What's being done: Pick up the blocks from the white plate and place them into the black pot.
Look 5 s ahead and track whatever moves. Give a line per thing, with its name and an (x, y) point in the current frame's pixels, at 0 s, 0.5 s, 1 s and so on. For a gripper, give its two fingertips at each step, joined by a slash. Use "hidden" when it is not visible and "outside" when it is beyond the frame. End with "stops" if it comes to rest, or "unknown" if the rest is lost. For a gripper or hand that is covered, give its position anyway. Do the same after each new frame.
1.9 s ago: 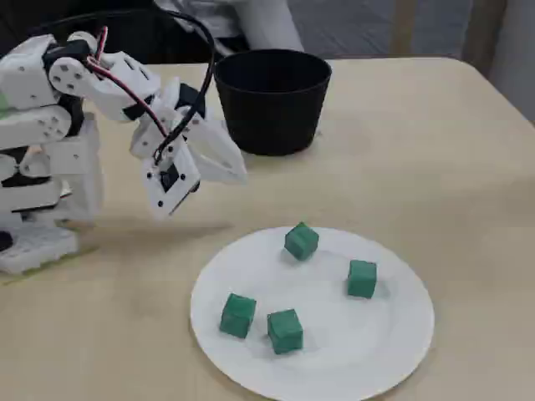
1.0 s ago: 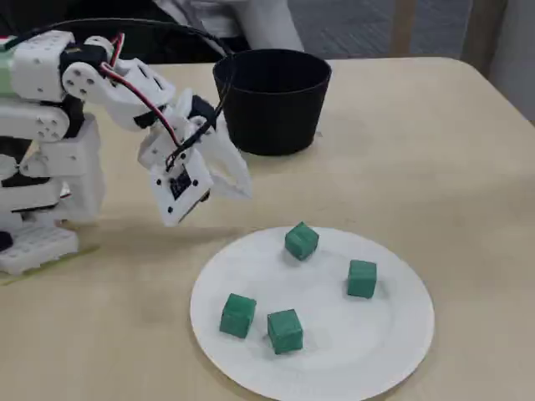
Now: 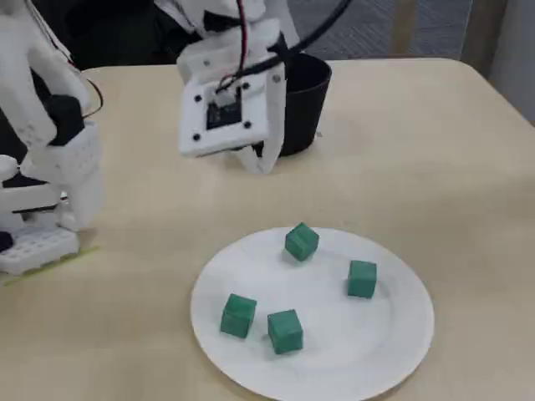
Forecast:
green block: (285, 332) (285, 332) (285, 332) (285, 332) (285, 332) (285, 332) (284, 332) (357, 272) (413, 137) (321, 1) (273, 44)
gripper: (264, 176)/(264, 176) (251, 230)/(252, 230) (257, 245)/(257, 245) (258, 267)/(290, 300) (257, 290)/(287, 339) (271, 304)/(296, 346) (283, 323)/(292, 341) (322, 315)/(334, 330) (421, 125)/(440, 114) (314, 9)/outside (263, 51)/(274, 43)

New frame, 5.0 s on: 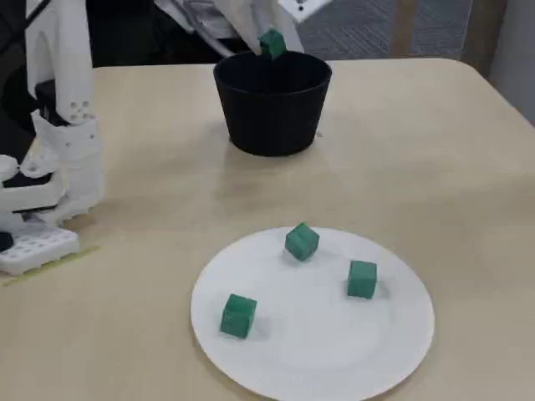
green block: (273, 44) (284, 91) hidden hidden hidden hidden hidden hidden hidden hidden hidden
green block: (362, 279) (362, 279) (362, 279) (362, 279) (362, 279) (362, 279) hidden (354, 282) (354, 282) (396, 157) (322, 46)
gripper: (263, 51)/(274, 43) (272, 64)/(297, 47) (291, 65)/(291, 65) (306, 186)/(306, 186) (328, 245)/(338, 242) (334, 268)/(398, 259) (352, 282)/(415, 278) (349, 276)/(402, 275) (342, 273)/(363, 273) (387, 181)/(409, 174) (314, 36)/(330, 26)

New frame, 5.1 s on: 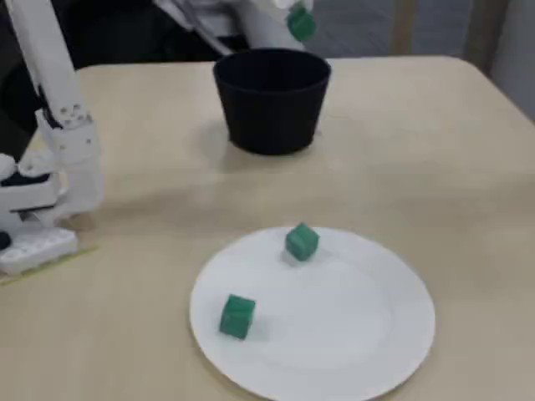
green block: (301, 24) (263, 58) (282, 84) hidden hidden hidden hidden hidden hidden hidden hidden
gripper: (291, 26)/(306, 16) (254, 57)/(266, 50) (272, 74)/(294, 60) (287, 56)/(287, 56) (304, 132)/(304, 132) (313, 201)/(313, 201) (290, 214)/(290, 214) (283, 233)/(327, 208) (284, 243)/(327, 220) (284, 255)/(322, 236) (292, 254)/(309, 246)

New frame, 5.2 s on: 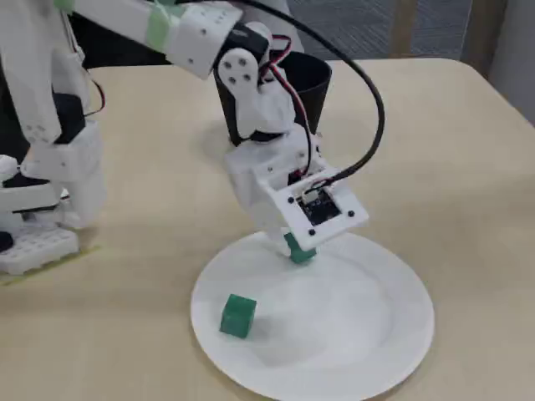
green block: (300, 246) (295, 143) (289, 40) (285, 52) (285, 48) hidden hidden hidden hidden hidden hidden
gripper: (293, 253)/(310, 245) (348, 97)/(363, 81) (286, 49)/(297, 36) (287, 45)/(298, 36) (276, 59)/(303, 37) (278, 61)/(279, 60) (282, 140)/(282, 140) (207, 204)/(207, 204) (173, 277)/(173, 277) (211, 287)/(211, 287) (222, 294)/(280, 293)

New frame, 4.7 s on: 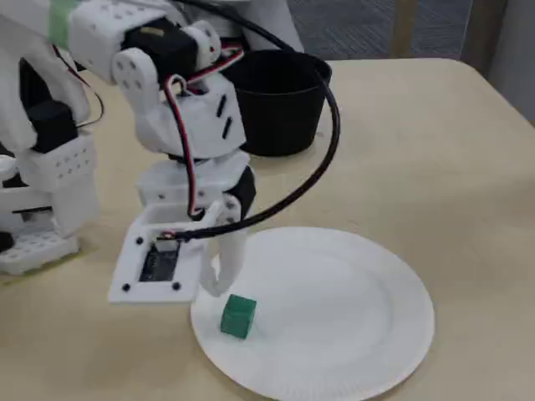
green block: (238, 316) (238, 316) (238, 316) (249, 298) (293, 203) (256, 73) (258, 41) (277, 52) hidden hidden hidden
gripper: (219, 294)/(219, 294) (210, 297)/(281, 301) (215, 312)/(276, 319) (233, 322)/(253, 325) (301, 207)/(321, 199) (255, 66)/(268, 56) (254, 50)/(262, 38) (280, 65)/(287, 53) (283, 69)/(296, 48) (293, 71)/(295, 68) (273, 78)/(273, 77)

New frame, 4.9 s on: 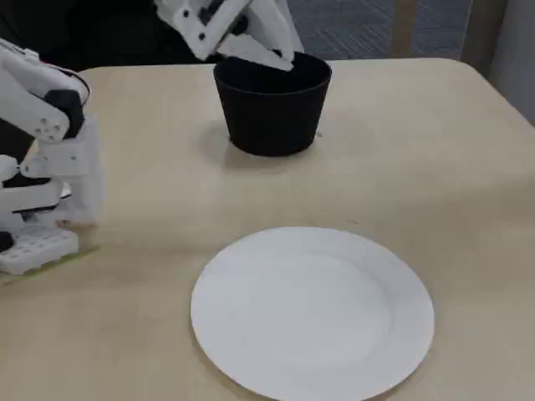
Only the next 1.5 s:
gripper: (291, 66)/(291, 66) (242, 144)/(242, 144) (225, 183)/(225, 183) (224, 182)/(224, 182)

